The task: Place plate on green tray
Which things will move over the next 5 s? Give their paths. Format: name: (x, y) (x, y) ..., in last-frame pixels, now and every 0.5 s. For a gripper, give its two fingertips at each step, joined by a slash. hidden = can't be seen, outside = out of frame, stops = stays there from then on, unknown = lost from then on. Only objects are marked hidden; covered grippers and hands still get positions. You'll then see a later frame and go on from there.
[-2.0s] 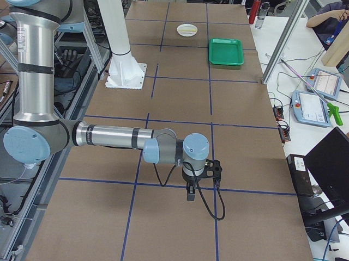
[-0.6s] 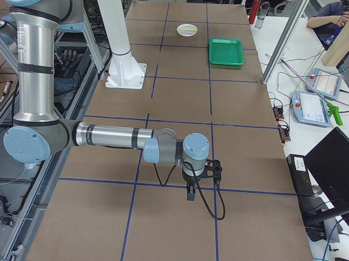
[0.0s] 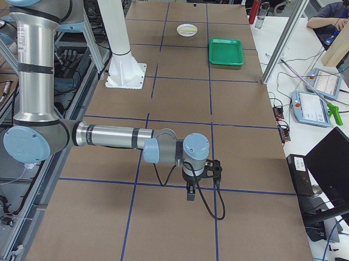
white plate with yellow utensil: (187, 30) (187, 30) (187, 30) (187, 30) (187, 31) (187, 31) (187, 30) (188, 29) (188, 28) (196, 28) (207, 30)
right gripper: (195, 7)/(195, 5) (194, 15)/(194, 13) (191, 23)/(191, 22) (190, 26)/(190, 25) (190, 28)/(190, 26) (190, 29)/(190, 28) (189, 27)/(189, 26) (189, 25)/(189, 24) (189, 23)/(189, 22) (197, 23)/(197, 22) (208, 25)/(208, 24)

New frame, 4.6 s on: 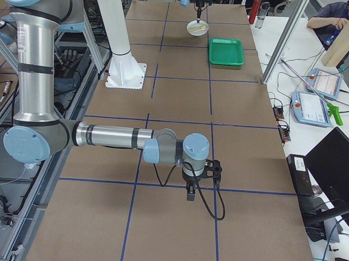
white plate with yellow utensil: (197, 28) (209, 30) (220, 32) (222, 38) (224, 44) (225, 47) (226, 49) stops
right gripper: (198, 23)/(198, 22) (209, 25)/(209, 24) (220, 27)/(220, 26) (222, 33)/(222, 32) (223, 39)/(223, 38) (225, 42)/(225, 41) (225, 43)/(225, 42) (225, 44)/(225, 42) (209, 34)/(209, 32) (193, 23)/(193, 21) (186, 20)/(186, 18)

